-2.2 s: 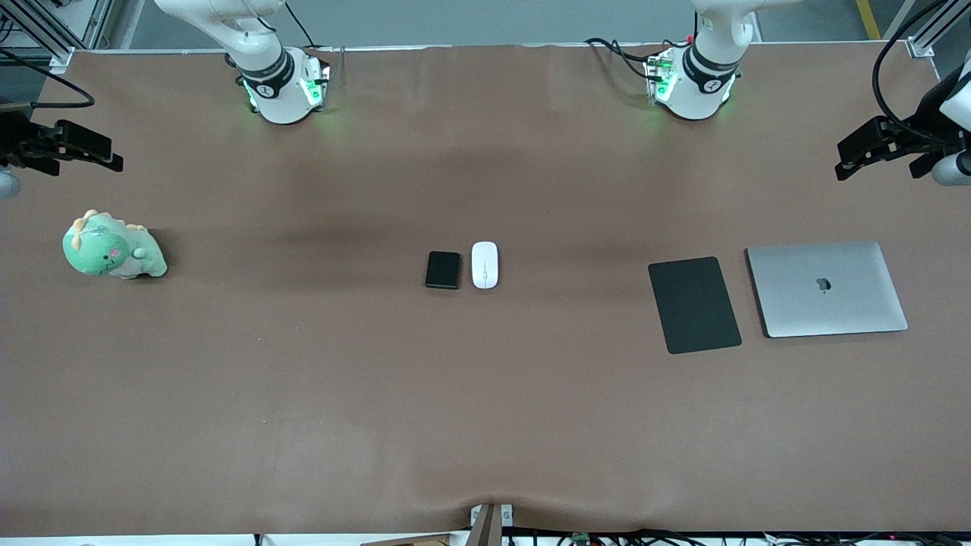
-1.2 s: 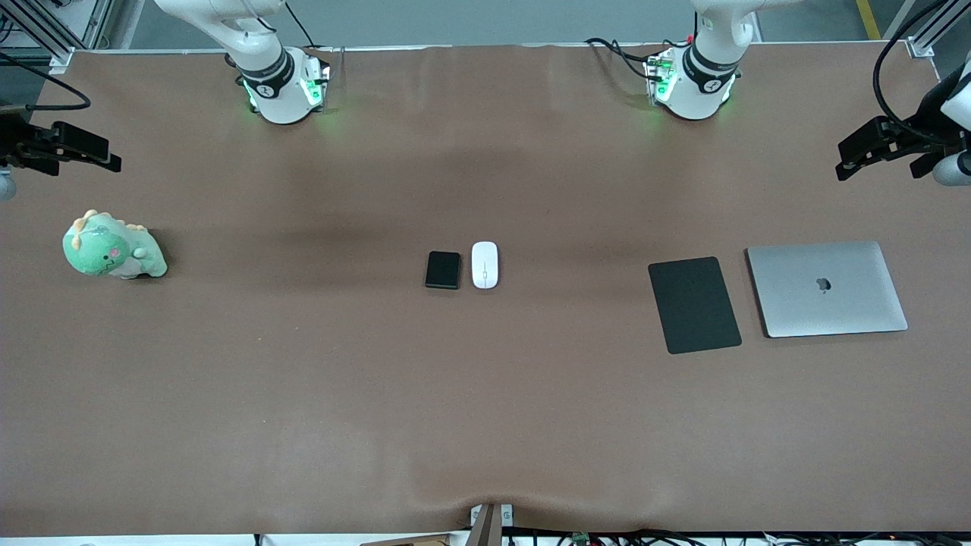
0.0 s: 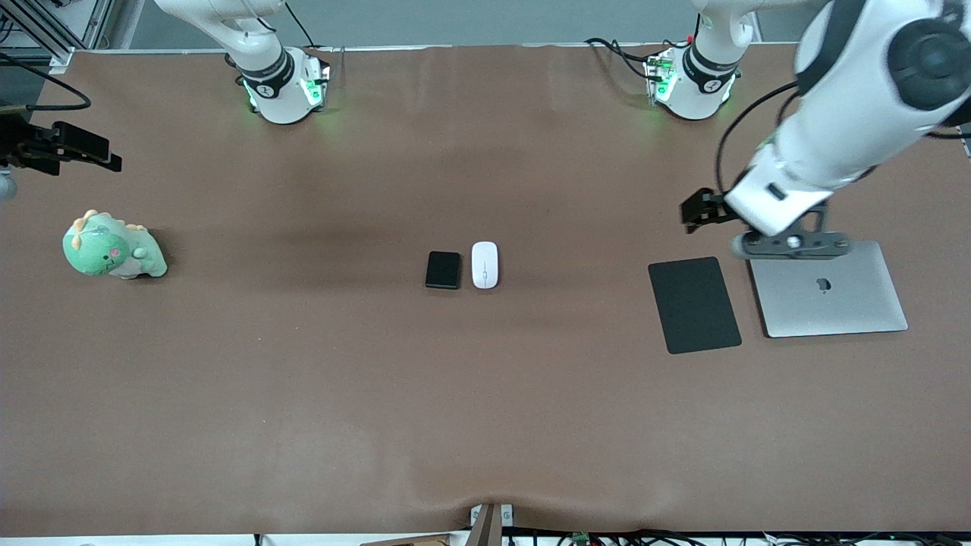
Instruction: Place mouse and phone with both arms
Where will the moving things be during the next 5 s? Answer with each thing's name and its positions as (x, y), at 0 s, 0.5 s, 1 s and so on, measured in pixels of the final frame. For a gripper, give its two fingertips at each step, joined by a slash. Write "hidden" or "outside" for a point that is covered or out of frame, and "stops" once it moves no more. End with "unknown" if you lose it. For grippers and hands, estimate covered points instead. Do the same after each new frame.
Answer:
robot's left gripper: (690, 228)/(749, 229) (592, 247)/(643, 245) (534, 252)/(580, 248) (502, 256)/(546, 252) (479, 258)/(521, 254) (463, 262)/(503, 258) (464, 266)/(503, 262) (463, 268)/(502, 264) (463, 267)/(502, 263) (468, 267)/(506, 264) (474, 267)/(505, 264)
robot's right gripper: (63, 170)/(120, 166) (63, 169)/(120, 165) (69, 174)/(125, 170) (84, 189)/(138, 185) (106, 212)/(158, 206) (127, 233)/(178, 226) (151, 241)/(200, 233) (189, 237)/(237, 229) (198, 234)/(246, 228) (215, 229)/(263, 225) (233, 225)/(281, 223)

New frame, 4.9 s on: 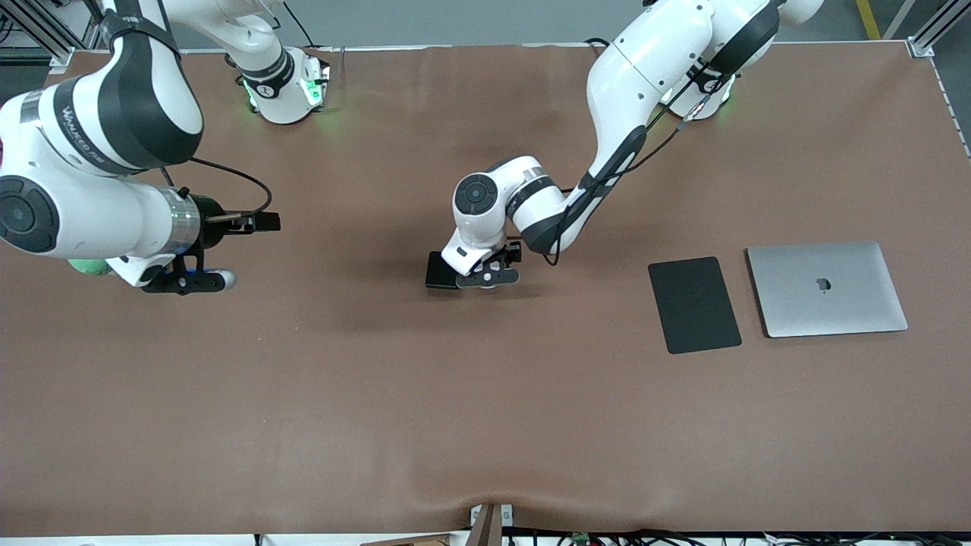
white computer mouse: (484, 264) (487, 267) (508, 274) (542, 280) hidden hidden hidden (728, 290) (721, 294) (711, 299) (702, 303)
robot's left gripper: (472, 267)/(506, 264) (475, 265)/(500, 263) (483, 278)/(508, 276) (521, 282)/(550, 277) (581, 290)/(612, 283) (651, 297)/(682, 288) (687, 299)/(718, 291) (713, 297)/(744, 291) (707, 302)/(735, 297) (692, 301)/(719, 297) (692, 306)/(718, 303)
robot's right gripper: (229, 225)/(278, 223) (250, 230)/(298, 231) (305, 239)/(353, 243) (337, 245)/(382, 253) (372, 258)/(415, 265) (392, 263)/(434, 271) (409, 270)/(449, 276) (410, 270)/(449, 275) (421, 269)/(460, 272) stops

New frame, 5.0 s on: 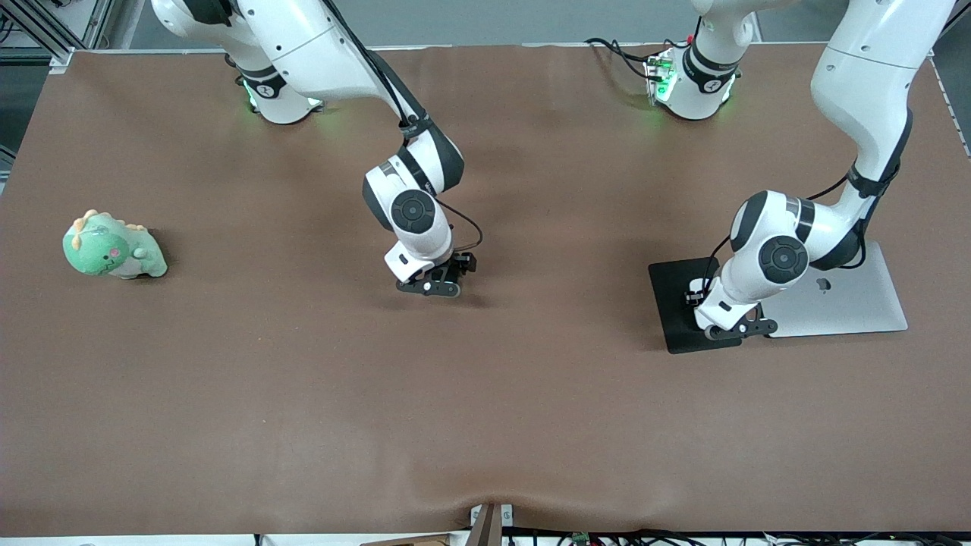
small black phone: (443, 270) (443, 270) (443, 270) (418, 271) (378, 270) (333, 268) (299, 266) (266, 265) (236, 264) (218, 266) (212, 270)
robot's left gripper: (692, 306)/(718, 303) (689, 308)/(714, 305) (684, 311)/(720, 307) (711, 321)/(756, 315) (776, 308)/(834, 297) (840, 255)/(905, 244) (863, 211)/(938, 206) (864, 182)/(937, 177) (857, 183)/(928, 178) (850, 185)/(920, 181) (851, 185)/(921, 180)
robot's right gripper: (426, 266)/(464, 269) (429, 267)/(465, 270) (429, 266)/(460, 269) (400, 262)/(432, 269) (362, 261)/(394, 270) (318, 257)/(350, 265) (284, 257)/(315, 264) (257, 260)/(287, 264) (227, 260)/(256, 263) (200, 264)/(230, 266) (199, 268)/(228, 269)

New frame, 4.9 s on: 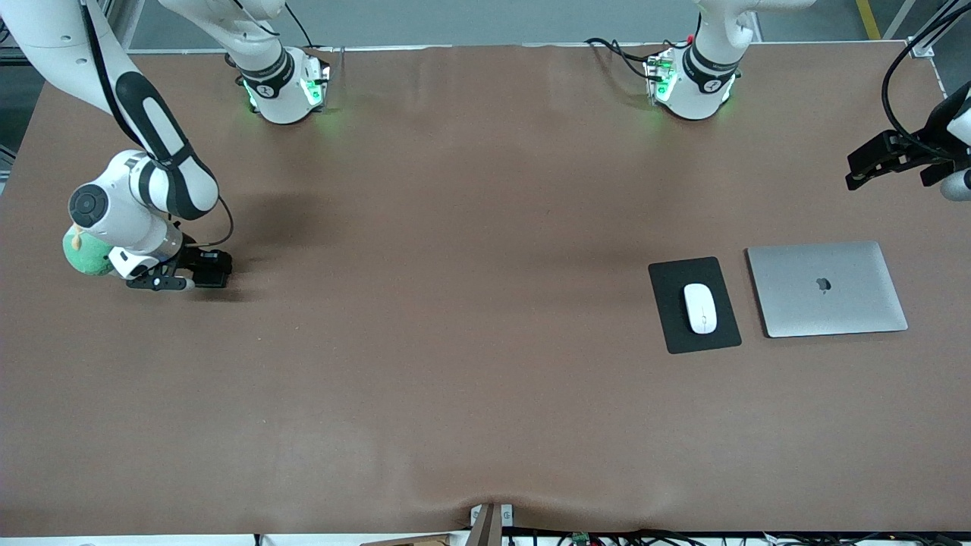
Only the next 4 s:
robot's left gripper: (851, 185)/(921, 181) (851, 184)/(921, 180) (848, 184)/(918, 181) (857, 182)/(928, 177) (859, 178)/(930, 173) (860, 177)/(930, 172) (862, 173)/(934, 168) stops
robot's right gripper: (198, 268)/(227, 269) (199, 268)/(228, 269) (192, 270)/(227, 270) (175, 268)/(212, 268) (146, 260)/(185, 259) (118, 246)/(160, 243) (88, 247)/(139, 242) (58, 218)/(115, 211) (33, 181)/(96, 170)

